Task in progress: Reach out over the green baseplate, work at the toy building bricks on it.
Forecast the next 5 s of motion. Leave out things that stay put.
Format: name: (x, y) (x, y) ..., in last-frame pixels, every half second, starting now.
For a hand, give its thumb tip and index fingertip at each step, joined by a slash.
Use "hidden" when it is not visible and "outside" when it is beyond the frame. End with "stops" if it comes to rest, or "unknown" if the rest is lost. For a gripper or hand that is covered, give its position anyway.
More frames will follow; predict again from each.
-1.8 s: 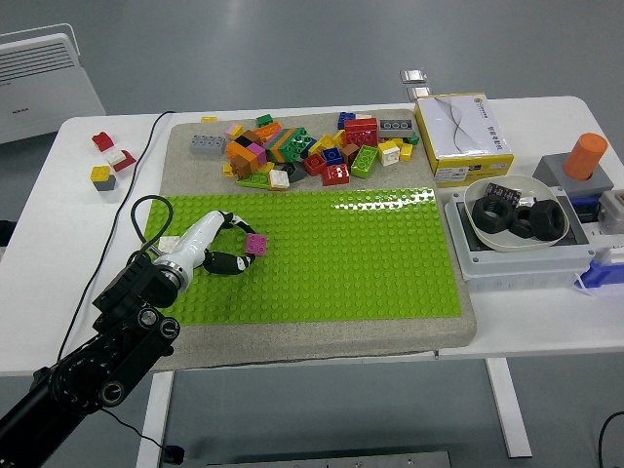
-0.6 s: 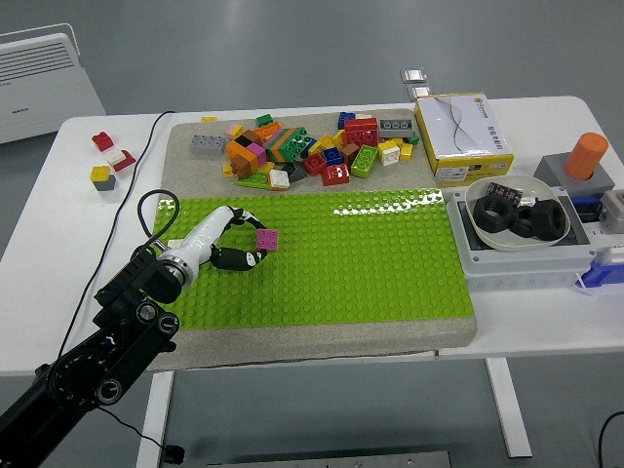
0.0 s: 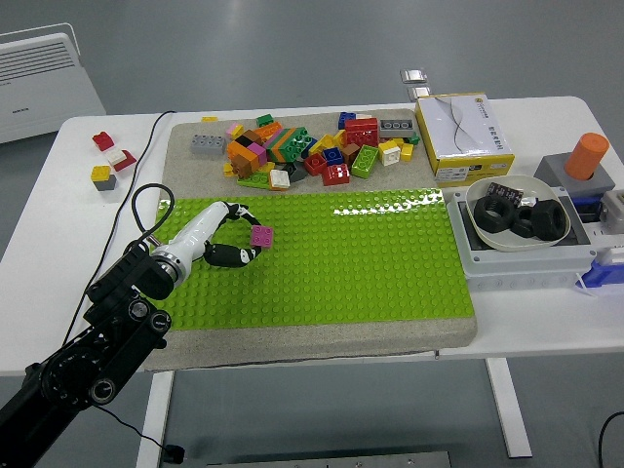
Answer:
pink square brick: (261, 236) (258, 250) stops
white and black robot hand: (259, 248)/(259, 225) (266, 253)/(260, 223) (254, 248)/(242, 211) (267, 241)/(246, 218) (277, 247)/(253, 236) (278, 254)/(253, 244) (281, 258)/(257, 246) (284, 261)/(260, 248) (284, 261)/(261, 248) (289, 262)/(264, 251) (267, 234)/(246, 212)

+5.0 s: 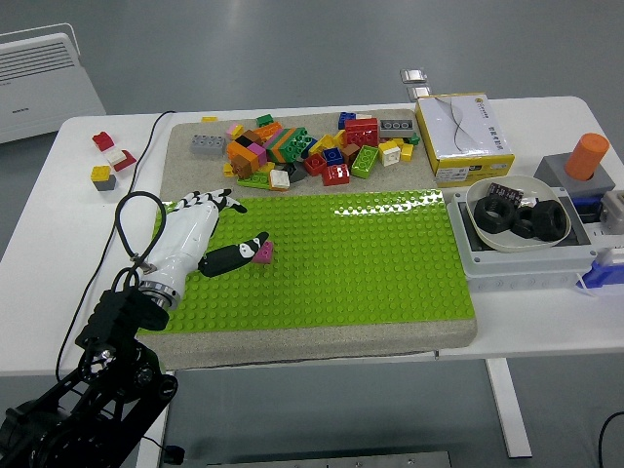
white and black robot hand: (267, 234)/(246, 212) (273, 258)/(255, 235) (276, 271)/(259, 248) (276, 273)/(259, 251) (282, 274)/(266, 251) (285, 271)/(269, 249) (281, 269)/(265, 249) (278, 268)/(262, 249) (280, 265)/(264, 248) (248, 242)/(233, 226) (184, 242)/(181, 227)

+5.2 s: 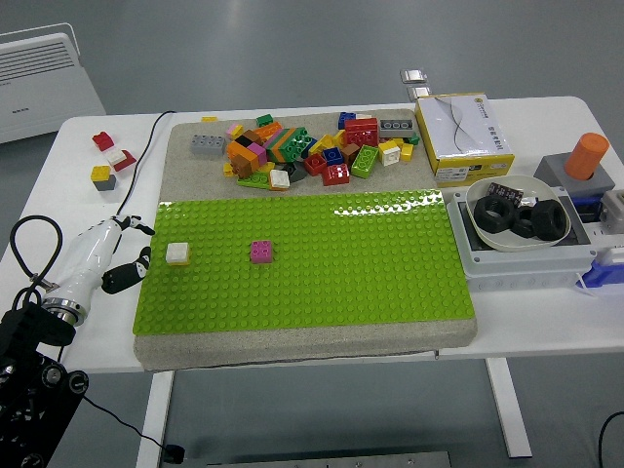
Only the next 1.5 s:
white and black robot hand: (149, 249)/(154, 233) (168, 254)/(177, 241) (174, 261)/(180, 231) (178, 265)/(184, 234)

